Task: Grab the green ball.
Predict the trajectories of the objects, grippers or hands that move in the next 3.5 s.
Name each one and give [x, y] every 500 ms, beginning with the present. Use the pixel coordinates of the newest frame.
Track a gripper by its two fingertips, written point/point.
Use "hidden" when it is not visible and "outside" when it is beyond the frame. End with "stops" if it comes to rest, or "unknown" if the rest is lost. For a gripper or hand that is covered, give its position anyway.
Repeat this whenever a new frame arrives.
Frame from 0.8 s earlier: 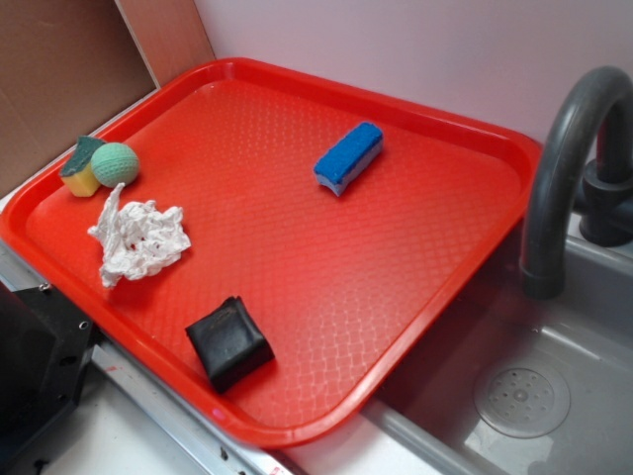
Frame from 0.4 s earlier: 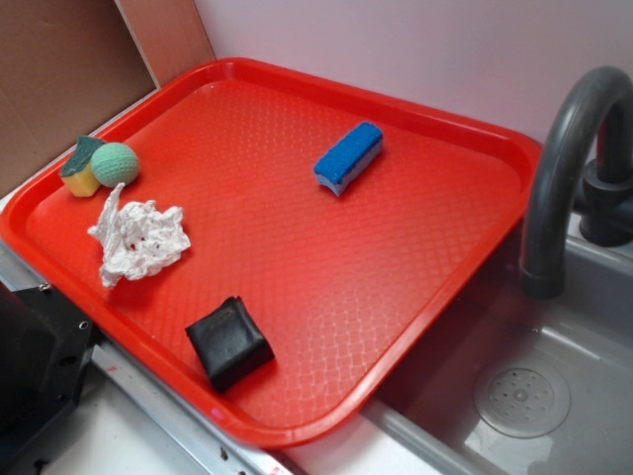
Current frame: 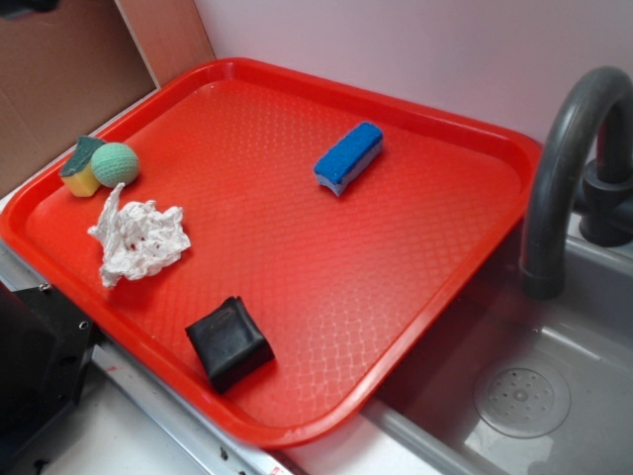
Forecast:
green crocheted ball: [115, 165] [115, 165] [115, 165] [115, 165] [115, 167] [115, 170] [123, 129] [140, 25]
robot's right gripper: outside/[31, 2] [20, 69]/[105, 39] [39, 119]/[105, 74] [64, 151]/[119, 109] [78, 174]/[132, 138] [86, 190]/[129, 164] [96, 163]/[130, 145] [130, 23]/[165, 8]

